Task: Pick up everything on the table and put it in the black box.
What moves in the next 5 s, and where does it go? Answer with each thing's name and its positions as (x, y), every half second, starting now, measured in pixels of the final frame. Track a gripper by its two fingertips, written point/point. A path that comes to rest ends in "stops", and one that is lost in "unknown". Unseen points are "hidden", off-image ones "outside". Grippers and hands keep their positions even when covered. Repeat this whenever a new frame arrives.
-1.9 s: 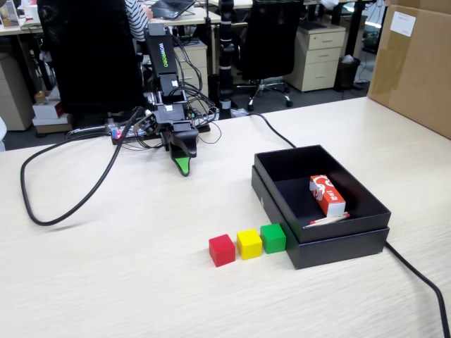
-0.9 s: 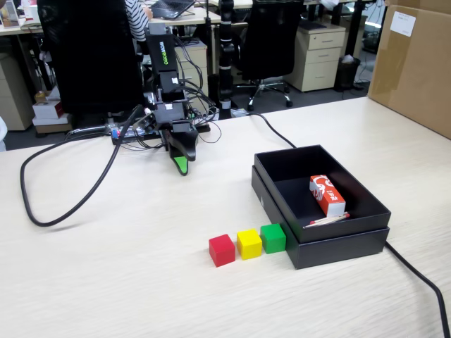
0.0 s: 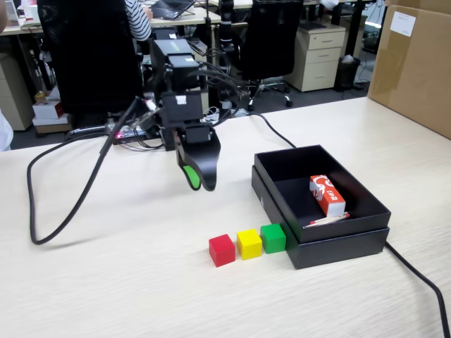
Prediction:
red cube: (222, 251) (222, 251) (222, 251) (218, 242) (242, 162) (283, 177) (294, 196) stops
yellow cube: (249, 244) (249, 244) (249, 244) (249, 244) (249, 244) (249, 244) (249, 244) (249, 244) (248, 242) (246, 232) (244, 222)
black robot gripper: (196, 189)/(210, 189) (209, 225)/(226, 234) (214, 242)/(231, 255) (215, 244)/(221, 255) (237, 167)/(250, 172) (278, 180)/(292, 185) (286, 194)/(307, 201) (266, 185)/(288, 188) (246, 178)/(265, 176) (244, 194)/(258, 196) (241, 209)/(251, 216)

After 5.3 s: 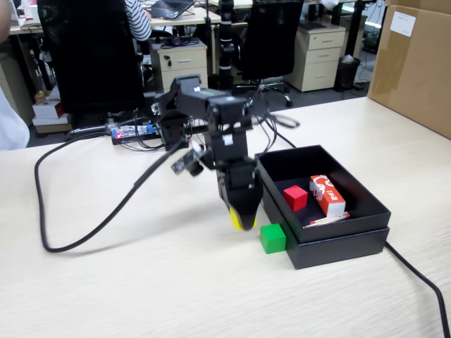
yellow cube: (243, 215) (267, 204) (292, 192) (302, 188) stops
green cube: (273, 239) (273, 239) (273, 239) (273, 239) (273, 238) (272, 236) (270, 234) (272, 221) (286, 169) (297, 151) (304, 183)
black robot gripper: (240, 218)/(247, 228) (262, 203)/(275, 213) (285, 188)/(302, 197) (280, 169)/(300, 170) (262, 157)/(283, 149) (263, 187)/(279, 186) (264, 217)/(276, 223) (265, 224)/(275, 233) (278, 174)/(292, 179) (287, 155)/(308, 159) (290, 184)/(321, 190)

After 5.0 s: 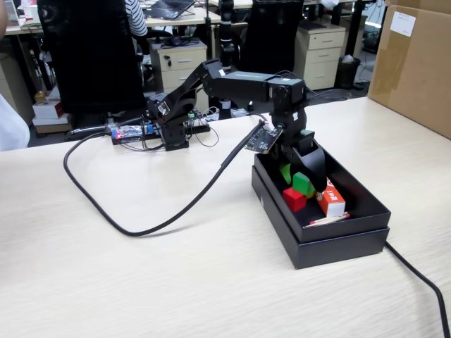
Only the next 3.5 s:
black robot gripper: (290, 184)/(321, 190) (257, 131)/(283, 118) (200, 144)/(208, 138) (185, 164)/(188, 159) (183, 172)/(188, 161) (183, 176)/(190, 157) stops

